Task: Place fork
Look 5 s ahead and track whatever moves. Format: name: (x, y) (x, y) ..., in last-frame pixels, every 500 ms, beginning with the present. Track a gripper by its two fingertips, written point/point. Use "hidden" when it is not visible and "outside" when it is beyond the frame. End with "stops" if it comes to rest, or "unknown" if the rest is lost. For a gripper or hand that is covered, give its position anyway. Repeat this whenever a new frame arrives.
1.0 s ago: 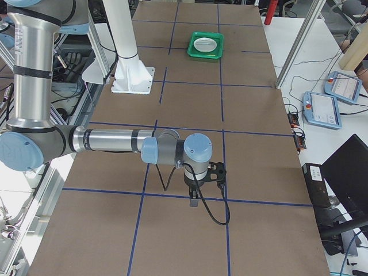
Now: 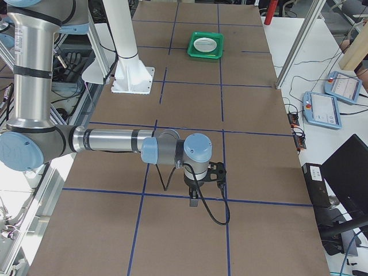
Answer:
right gripper: outside (209, 20)/(209, 18) (208, 27)/(208, 26) (207, 39)/(207, 37) (206, 42)/(206, 40) (206, 44)/(206, 43) (205, 44)/(205, 43) (206, 42)/(206, 40) (206, 39)/(206, 38) (206, 36)/(206, 34) (207, 34)/(207, 32)

